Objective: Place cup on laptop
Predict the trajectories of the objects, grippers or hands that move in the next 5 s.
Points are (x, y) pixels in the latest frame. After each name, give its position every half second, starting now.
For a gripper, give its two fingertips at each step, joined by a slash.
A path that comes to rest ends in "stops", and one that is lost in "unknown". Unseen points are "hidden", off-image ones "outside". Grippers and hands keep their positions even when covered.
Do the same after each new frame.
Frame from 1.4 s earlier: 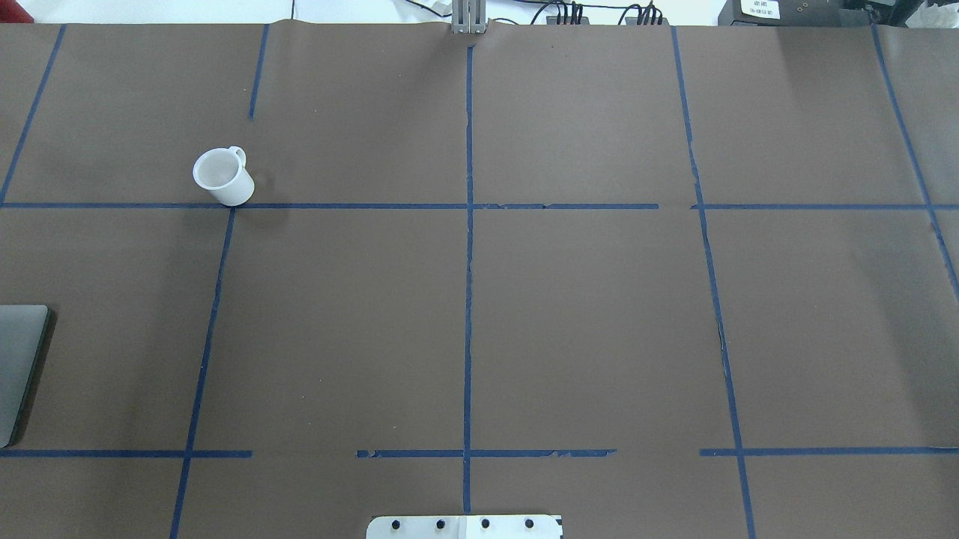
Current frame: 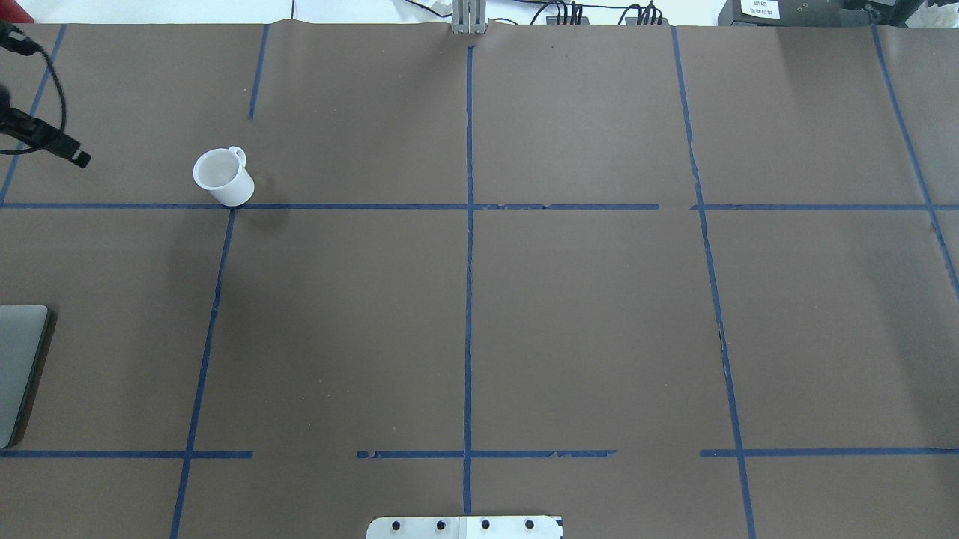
white mug: (223, 177) (223, 177) (223, 177) (223, 177) (223, 178) (218, 176) (173, 140) (63, 127) hidden hidden hidden
robot's left gripper: (38, 142)/(82, 161) (152, 99)/(199, 111) (213, 107)/(261, 116) (224, 143)/(270, 154) (221, 161)/(263, 171) (237, 168)/(246, 170) (196, 134)/(204, 136) (62, 128)/(71, 130) outside outside outside

